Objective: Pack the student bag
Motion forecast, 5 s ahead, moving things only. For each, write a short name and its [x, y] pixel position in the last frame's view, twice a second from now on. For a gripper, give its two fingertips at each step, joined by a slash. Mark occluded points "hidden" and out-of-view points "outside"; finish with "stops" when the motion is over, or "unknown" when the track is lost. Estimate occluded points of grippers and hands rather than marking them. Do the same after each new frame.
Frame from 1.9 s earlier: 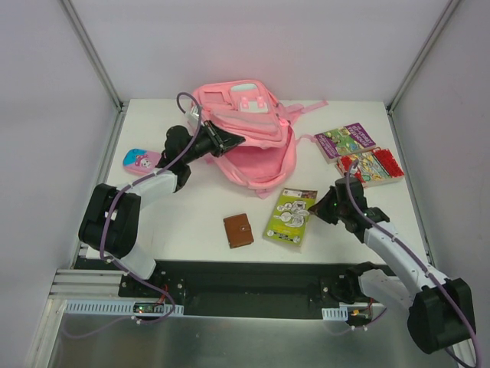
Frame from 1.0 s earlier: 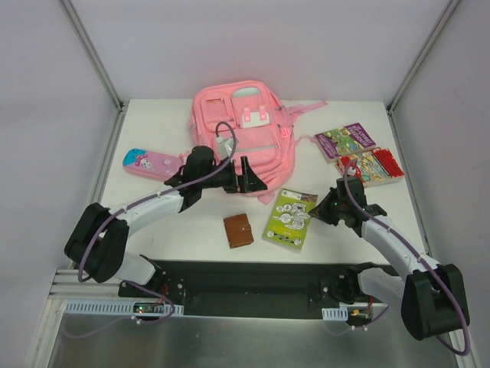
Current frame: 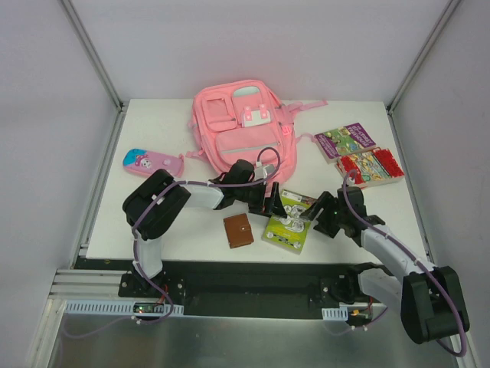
lime green book: [290, 221] [294, 220] [296, 221] [298, 219] [304, 208] [308, 202] [308, 202] [308, 202] [306, 202] [300, 201] [279, 198]
robot's left gripper: [273, 215]/[287, 215] [279, 219]/[284, 219] [280, 221]/[285, 221] [279, 212]/[292, 214] [249, 173]/[267, 174] [225, 183]/[247, 177] [226, 179]/[247, 171] [233, 178]/[239, 175] [235, 173]/[236, 173] [235, 159]/[236, 158] [237, 147]/[238, 147]
robot's right gripper: [302, 216]/[314, 227] [297, 209]/[307, 220] [303, 218]/[305, 220] [306, 213]/[309, 215] [313, 198]/[316, 201] [314, 197]/[317, 200] [314, 197]/[317, 200] [314, 197]/[317, 200] [313, 198]/[316, 201] [306, 196]/[308, 199] [285, 194]/[287, 196]

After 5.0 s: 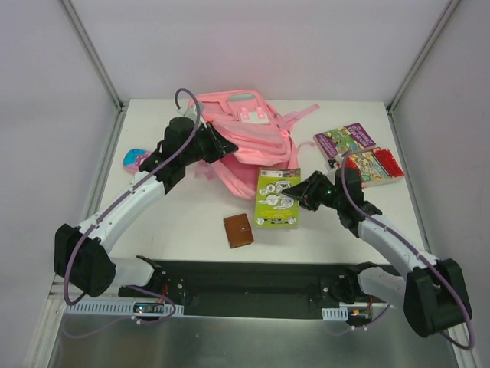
pink backpack: [247, 143] [236, 144] [231, 143] [227, 141] [227, 140] [227, 140] [227, 140] [227, 140] [227, 140] [234, 148] [239, 154]
lime green book: [277, 198] [259, 164] [248, 156] [241, 156] [243, 156] [243, 156] [243, 156] [243, 156] [245, 158] [256, 153] [258, 150]
robot's left gripper: [237, 147]/[238, 146] [237, 155]/[238, 154] [239, 150]/[239, 150] [243, 155]/[256, 147] [236, 147]/[255, 143] [237, 134]/[257, 145] [254, 130]/[267, 140] [257, 139]/[266, 146] [260, 143]/[261, 143] [266, 137]/[266, 138] [267, 132]/[267, 132]
robot's right gripper: [284, 192]/[285, 195] [265, 159]/[266, 162] [256, 144]/[257, 147] [248, 147]/[250, 149] [249, 149]/[252, 151] [249, 149]/[252, 151] [249, 150]/[252, 152] [250, 150]/[252, 152] [252, 152]/[255, 154] [275, 143]/[276, 146] [262, 153]/[263, 156]

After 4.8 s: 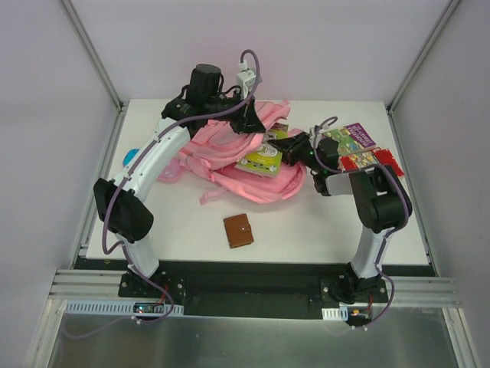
lime green book: [263, 149] [245, 150] [234, 149] hidden hidden hidden hidden hidden hidden hidden hidden
red book with colorful illustration: [371, 167] [371, 167] [371, 167] [370, 167] [370, 167] [370, 167] [370, 167] [369, 167] [368, 167] [364, 169] [348, 168]
robot's left gripper: [267, 128]/[267, 128] [268, 134]/[268, 134] [267, 134]/[268, 134] [264, 142]/[264, 142] [259, 139]/[260, 139] [263, 140]/[264, 140] [267, 140]/[267, 141] stops
robot's right gripper: [268, 142]/[268, 145] [250, 143]/[252, 146] [242, 132]/[251, 143] [267, 154]/[279, 163] [339, 161]/[354, 179] [371, 172]/[381, 194] [380, 166]/[388, 189] [379, 165]/[385, 184] [383, 174]/[383, 174] [378, 184]/[378, 186] [373, 169]/[373, 172]

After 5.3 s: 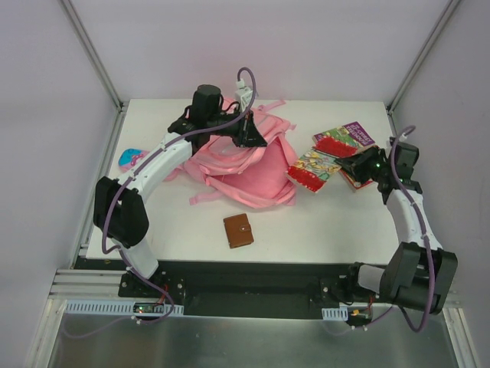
red book with colorful illustration: [322, 163] [286, 159] [256, 160] [241, 155] [236, 157] [234, 158] [233, 157] [231, 155] [229, 152] stops
robot's right gripper: [337, 161]/[338, 163] [299, 153]/[300, 155] [267, 153]/[268, 154] [251, 145]/[252, 147] [246, 148]/[252, 157] [244, 166]/[256, 179] [239, 175]/[241, 179] [253, 163]/[254, 164] [246, 164]/[247, 166] [237, 157]/[245, 165] [251, 164]/[264, 173]

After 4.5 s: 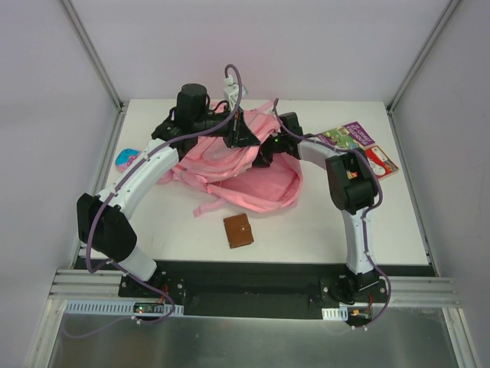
robot's left gripper: [262, 141]/[262, 141] [262, 141]/[262, 141] [262, 140]/[262, 141] [262, 140]/[262, 140] [263, 141]/[263, 141] [263, 141]/[263, 141] [263, 141]/[263, 142] [263, 141]/[263, 142] [263, 141]/[269, 148] [289, 99]/[298, 109] [306, 135]/[317, 143]
robot's right gripper: [237, 157]/[245, 165] [250, 164]/[264, 173] [303, 164]/[318, 176] [358, 170]/[370, 191] [365, 173]/[373, 191] [368, 174]/[372, 184] [371, 181]/[371, 181] [361, 191]/[365, 197] [368, 170]/[381, 190] [366, 166]/[378, 186] [375, 145]/[390, 164]

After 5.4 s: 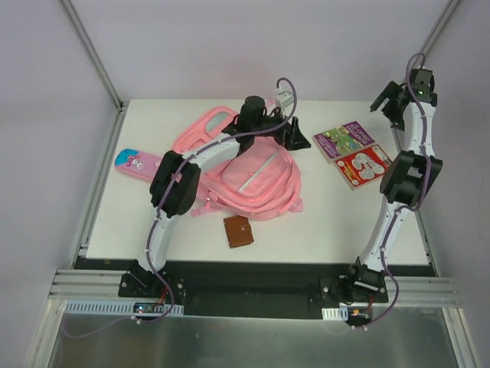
red book with white bubbles: [366, 166] [366, 166] [360, 170] [350, 175] [341, 181] [336, 184] stops
robot's left gripper: [301, 135]/[312, 144] [300, 125]/[309, 138] [296, 130]/[306, 141] [297, 132]/[306, 142] [294, 139]/[302, 149] [298, 141]/[307, 151] [314, 152]/[323, 162] [314, 156]/[324, 164] [316, 166]/[326, 170] [318, 176]/[327, 182] [317, 178]/[326, 183]
robot's right gripper: [374, 112]/[393, 126] [368, 140]/[387, 152] [375, 142]/[393, 155] [362, 145]/[380, 158] [344, 170]/[366, 176] [339, 176]/[362, 178] [354, 165]/[375, 180] [342, 188]/[356, 209] [341, 183]/[353, 204] [339, 186]/[347, 208] [341, 186]/[346, 199]

